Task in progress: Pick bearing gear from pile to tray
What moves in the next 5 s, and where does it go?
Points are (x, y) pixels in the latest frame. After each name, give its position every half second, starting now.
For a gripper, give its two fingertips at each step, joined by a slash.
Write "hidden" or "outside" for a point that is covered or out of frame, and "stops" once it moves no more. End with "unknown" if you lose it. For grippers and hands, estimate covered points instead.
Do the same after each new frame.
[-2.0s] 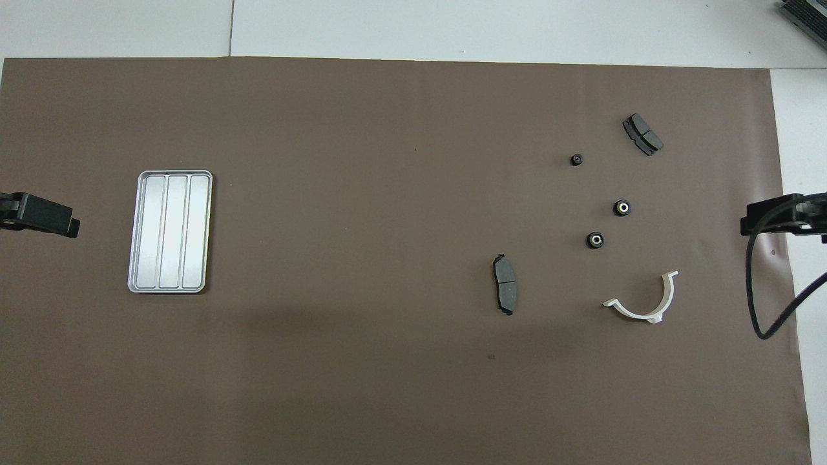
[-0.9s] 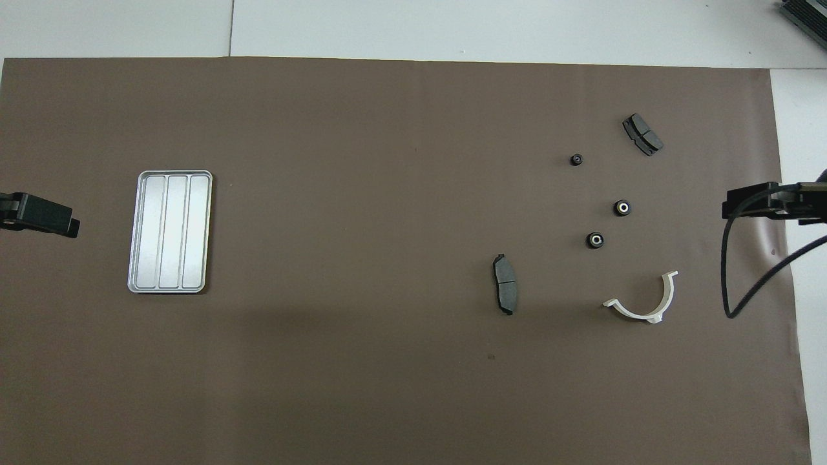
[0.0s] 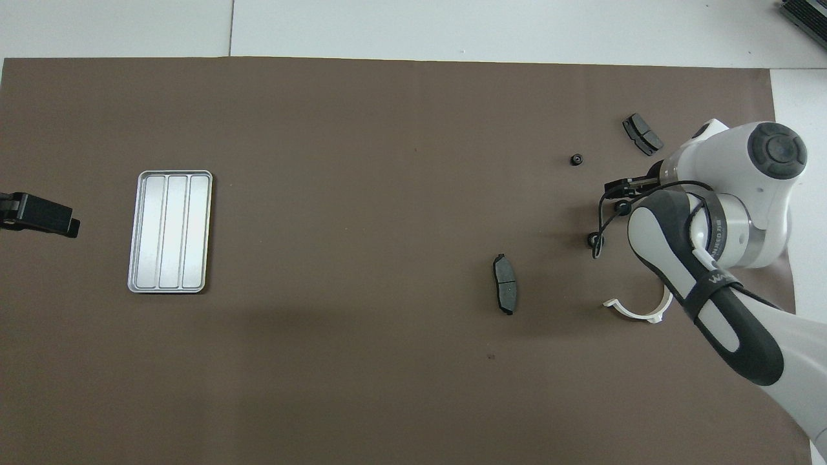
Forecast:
black bearing gear: (622, 208) hidden hidden hidden (561, 185) hidden hidden (392, 245) stops
robot's left gripper: (69, 227)/outside (69, 227)/outside (69, 227)/outside (69, 227)/outside (69, 227)/outside (69, 227)/outside (69, 227)/outside (82, 226)/(9, 219) (201, 211)/(138, 204) (333, 208)/(282, 206) (388, 224)/(343, 221)
robot's right gripper: (658, 188)/(613, 192) (646, 202)/(604, 206) (627, 202)/(611, 204) (633, 196)/(617, 197) (553, 180)/(535, 177) (423, 225)/(407, 220) (407, 239)/(384, 233) (550, 180)/(498, 173) (634, 212)/(587, 221) (619, 238)/(576, 249) (611, 238)/(579, 246)

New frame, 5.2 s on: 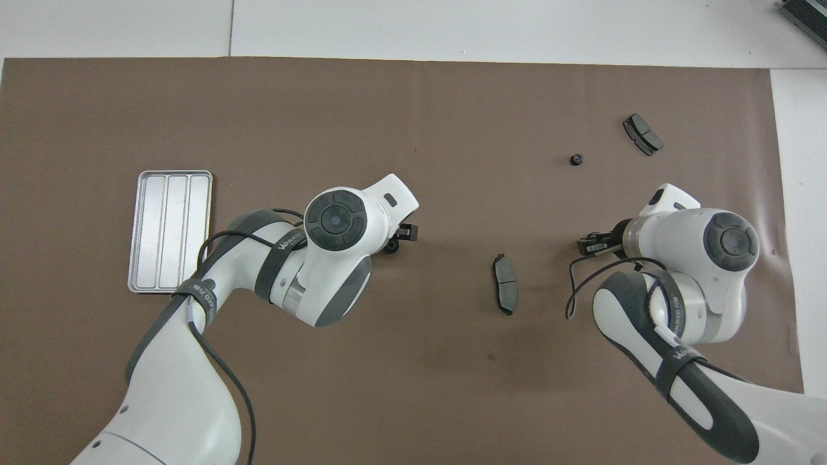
black bearing gear: (392, 245) hidden hidden hidden hidden (189, 235) (157, 248) (162, 263) (163, 265) hidden hidden
black bearing gear: (594, 240) (594, 240) (593, 234) hidden hidden hidden hidden (386, 203) stops
robot's left gripper: (401, 230)/(356, 226) (410, 240)/(368, 235) (404, 242)/(371, 238) (387, 245)/(370, 243) (305, 223)/(286, 224) (186, 223)/(167, 227) (163, 246)/(145, 247) (171, 252)/(130, 255) (190, 218)/(139, 217) (312, 200)/(263, 199) (386, 188)/(340, 189)
robot's right gripper: (611, 236)/(585, 242) (609, 237)/(585, 243) (602, 235)/(586, 237) (600, 209)/(582, 210) (505, 208)/(487, 206) (413, 199)/(396, 195) (402, 202)/(378, 197) (499, 166)/(451, 156) (617, 146)/(567, 145) (616, 153)/(571, 153) (604, 158)/(563, 158)

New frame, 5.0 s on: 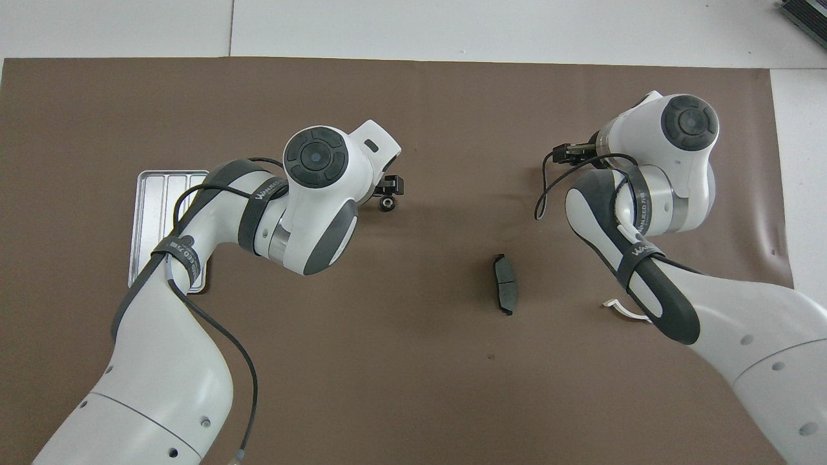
black bearing gear: (386, 203) (386, 203) (386, 203) hidden hidden hidden (224, 203) (163, 217) stops
small black bearing gear: (576, 160) hidden hidden hidden hidden hidden hidden hidden hidden (381, 209) (381, 209)
robot's left gripper: (386, 188)/(340, 189) (394, 183)/(349, 184) (399, 195)/(356, 195) (396, 202)/(367, 202) (385, 199)/(370, 199) (347, 189)/(331, 190) (234, 199)/(216, 201) (162, 216)/(144, 218) (162, 218)/(142, 220) (176, 197)/(126, 200) (262, 187)/(211, 186)
robot's right gripper: (604, 158)/(562, 158) (595, 160)/(569, 160) (586, 162)/(573, 162) (586, 158)/(575, 158) (577, 146)/(565, 144) (519, 158)/(507, 156) (424, 182)/(413, 180) (393, 211)/(369, 204) (501, 153)/(457, 137) (649, 127)/(599, 115) (747, 169)/(682, 160)

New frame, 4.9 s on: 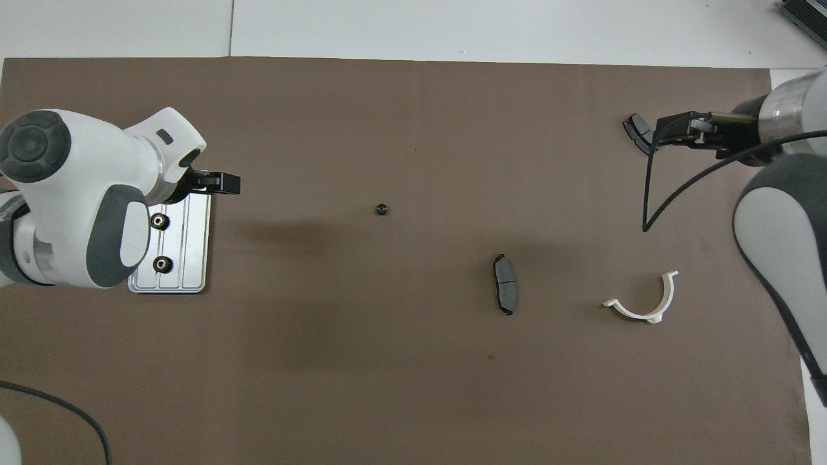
small black bearing gear: (381, 209) (381, 209) (381, 209) (381, 209) hidden hidden hidden hidden hidden (186, 216) (185, 220)
robot's left gripper: (231, 186)/(180, 184) (323, 178)/(273, 177) (370, 176)/(323, 176) (392, 188)/(346, 186) (392, 200)/(357, 198) (391, 206)/(367, 204) (384, 208)/(373, 207) (351, 202)/(340, 202) (243, 198)/(230, 199) (186, 216)/(174, 218) (185, 217)/(163, 220)
robot's right gripper: (717, 151)/(657, 140) (768, 209)/(700, 201) (771, 212)/(703, 204) (764, 217)/(698, 208) (780, 224)/(710, 217) stops

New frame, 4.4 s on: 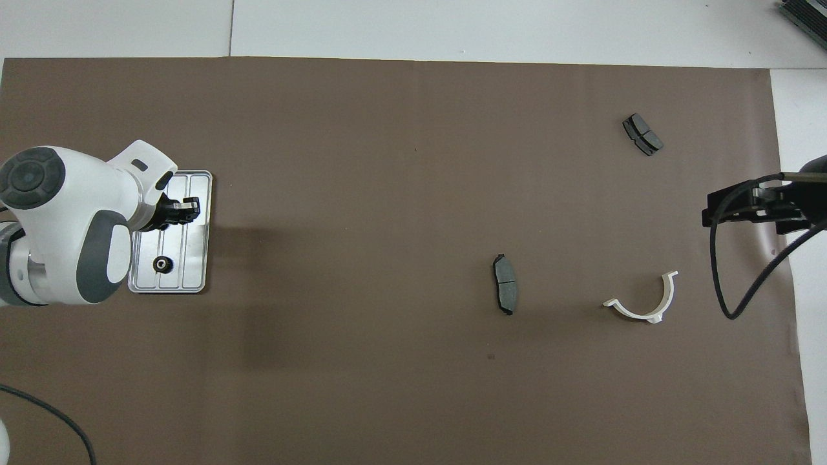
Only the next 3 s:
robot's left gripper: (187, 214)/(175, 216) (185, 219)/(167, 222) (186, 207)/(137, 212) (147, 220)/(89, 220) (89, 202)/(21, 200) (80, 206)/(9, 204) (81, 212)/(10, 210)

